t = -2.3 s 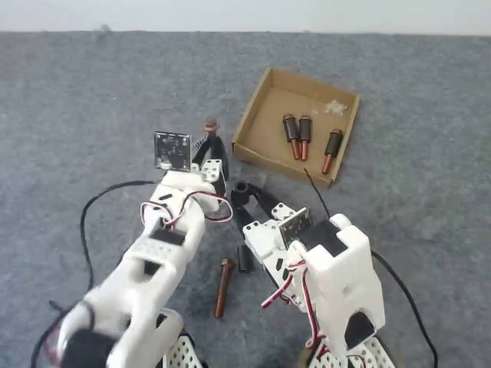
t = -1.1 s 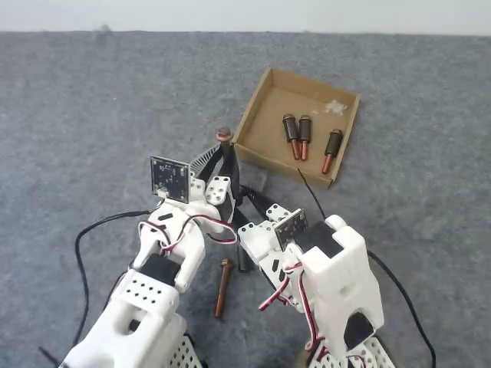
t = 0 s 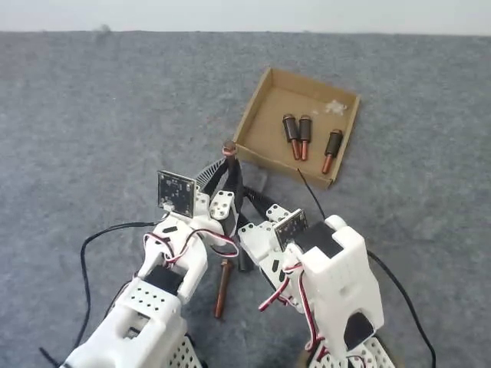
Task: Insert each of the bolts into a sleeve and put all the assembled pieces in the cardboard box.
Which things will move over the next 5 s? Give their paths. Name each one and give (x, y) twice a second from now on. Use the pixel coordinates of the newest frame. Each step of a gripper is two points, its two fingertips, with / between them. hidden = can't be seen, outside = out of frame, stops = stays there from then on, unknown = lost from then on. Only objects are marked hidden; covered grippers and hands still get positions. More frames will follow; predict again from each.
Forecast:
copper bolt: (231, 167) (232, 169) (234, 172) (233, 173) (232, 175) (233, 168) (233, 162) (221, 156) (220, 150) (222, 144) (224, 139)
black sleeve: (237, 195) (239, 199) (240, 202) (242, 205) (242, 205) (242, 204) (241, 202) (238, 186) (237, 181) stops
left gripper: (226, 159)/(234, 160) (228, 161)/(236, 162) (230, 163)/(239, 164) (229, 163)/(238, 165) (228, 165)/(236, 166) (227, 158)/(236, 160) (227, 151)/(235, 153) (215, 146)/(224, 147) (215, 139)/(223, 140) (217, 133)/(225, 134) (219, 128)/(228, 129)
right gripper: (229, 198)/(245, 190) (231, 201)/(247, 194) (232, 205)/(248, 197) (234, 208)/(249, 200) (234, 208)/(249, 200) (234, 206)/(249, 198) (234, 204)/(249, 196) (230, 188)/(245, 181) (229, 183)/(245, 176) stops

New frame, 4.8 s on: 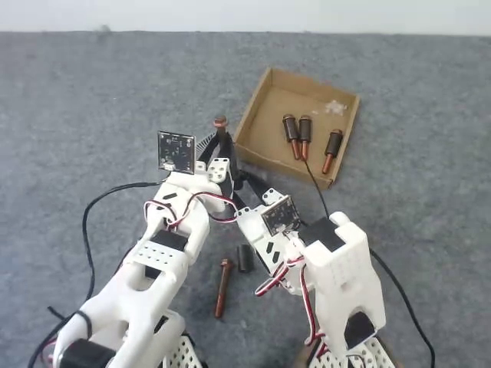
copper bolt: (222, 143) (227, 134) hidden hidden hidden hidden (191, 205) (191, 202) (194, 190) (199, 150) hidden
left gripper: (217, 131)/(226, 133) (222, 123)/(231, 124) (207, 144)/(217, 145) (192, 165)/(203, 167) (183, 180)/(195, 181) (184, 184)/(198, 186) (185, 187)/(201, 189) (188, 183)/(200, 185) (191, 170)/(201, 172) (197, 130)/(207, 132) (206, 128)/(215, 130)

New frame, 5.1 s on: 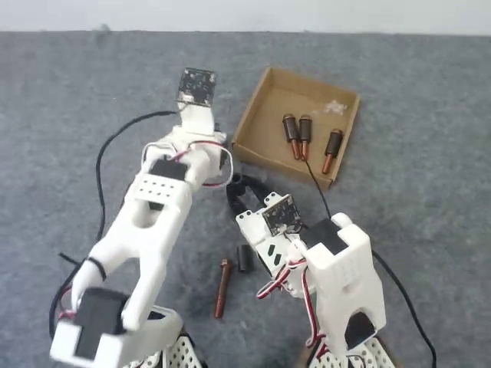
copper bolt: hidden (226, 155) (226, 147) (227, 152) (229, 162) (232, 166) stops
black sleeve: (236, 184) (236, 184) (237, 184) (238, 186) (240, 188) (241, 189) (242, 191) (243, 193) stops
left gripper: (207, 128)/(217, 130) (222, 139)/(232, 140) (220, 132)/(231, 133) (221, 137)/(231, 138) (223, 148)/(234, 149) (226, 152)/(236, 153) (227, 152)/(238, 154) stops
right gripper: (229, 186)/(245, 179) (229, 186)/(245, 179) (230, 187)/(245, 179) (231, 188)/(246, 181) (232, 190)/(248, 182) (234, 191)/(249, 183) (235, 193)/(250, 186) (236, 195)/(251, 188) stops

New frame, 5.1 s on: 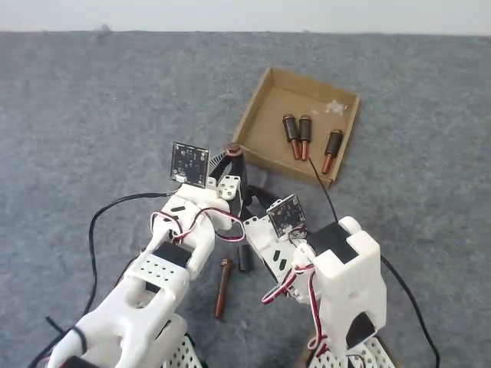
copper bolt: (236, 168) (233, 166) (233, 165) (236, 167) (242, 177) (247, 185) (248, 187) (249, 188) (251, 190) (253, 191) (258, 189)
black sleeve: (245, 195) (245, 193) (245, 193) (246, 194) (247, 191) (247, 186) (248, 184) (249, 185) (252, 187) (254, 188) (259, 185)
left gripper: (229, 155)/(239, 156) (226, 152)/(236, 153) (224, 151)/(236, 152) (227, 154)/(238, 154) (234, 164)/(245, 165) (240, 173)/(254, 177) (238, 175)/(261, 186) (216, 177)/(247, 183) (190, 179)/(228, 178) (167, 183)/(206, 176) (160, 191)/(176, 191)
right gripper: (237, 197)/(252, 190) (237, 195)/(252, 188) (238, 196)/(253, 188) (238, 197)/(254, 190) (239, 194)/(255, 188) (240, 191)/(256, 185) (240, 190)/(256, 184) (242, 190)/(258, 184) (244, 191)/(260, 185) (246, 190)/(263, 184) (251, 187)/(268, 181)

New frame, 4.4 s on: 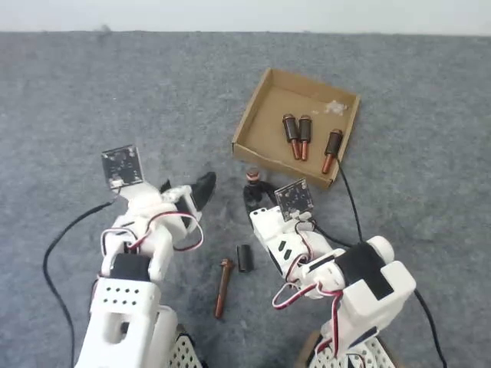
copper bolt: (252, 192) (257, 189) hidden hidden hidden hidden (350, 127) (339, 129) (320, 141) (316, 148) (316, 148)
black sleeve: (253, 189) (258, 186) hidden hidden hidden hidden hidden hidden (321, 134) (317, 140) (317, 140)
left gripper: (168, 181)/(213, 173) (161, 190)/(182, 188) (150, 196)/(162, 196) (136, 201)/(147, 200) (122, 205)/(133, 204) (118, 207)/(129, 206) (120, 207)/(130, 206) (122, 206)/(133, 205) (126, 204)/(137, 203) stops
right gripper: (245, 191)/(262, 185) (250, 188)/(267, 182) (269, 181)/(285, 177) (298, 172)/(314, 169) (326, 162)/(342, 162) (340, 139)/(356, 140) (343, 117)/(358, 119) (331, 120)/(347, 121) (314, 130)/(332, 130) (315, 133)/(336, 132) (315, 148)/(335, 146)

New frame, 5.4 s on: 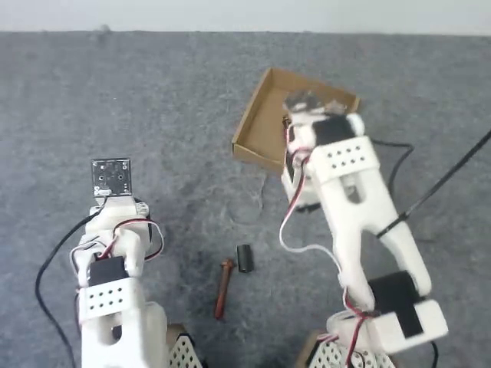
black sleeve: (245, 258) (245, 258) (245, 258) (246, 260) (249, 262) (251, 265) hidden hidden hidden (330, 209) (330, 209)
left gripper: (127, 203)/(138, 202) (127, 203)/(138, 202) (127, 203)/(138, 202) (128, 203)/(138, 202) (128, 203)/(139, 202) (129, 203)/(139, 202) (138, 207)/(149, 207) (153, 213)/(163, 214) (182, 234)/(201, 241) (211, 256)/(238, 268) (223, 266)/(236, 271)
right gripper: (296, 196)/(316, 190) (255, 234)/(273, 222) (242, 246)/(260, 235) (238, 254)/(255, 244) (240, 259)/(256, 249) (242, 263)/(257, 255) (266, 248)/(281, 241) (305, 220)/(320, 215) (313, 214)/(327, 211) (320, 208)/(335, 206) (322, 205)/(338, 204)

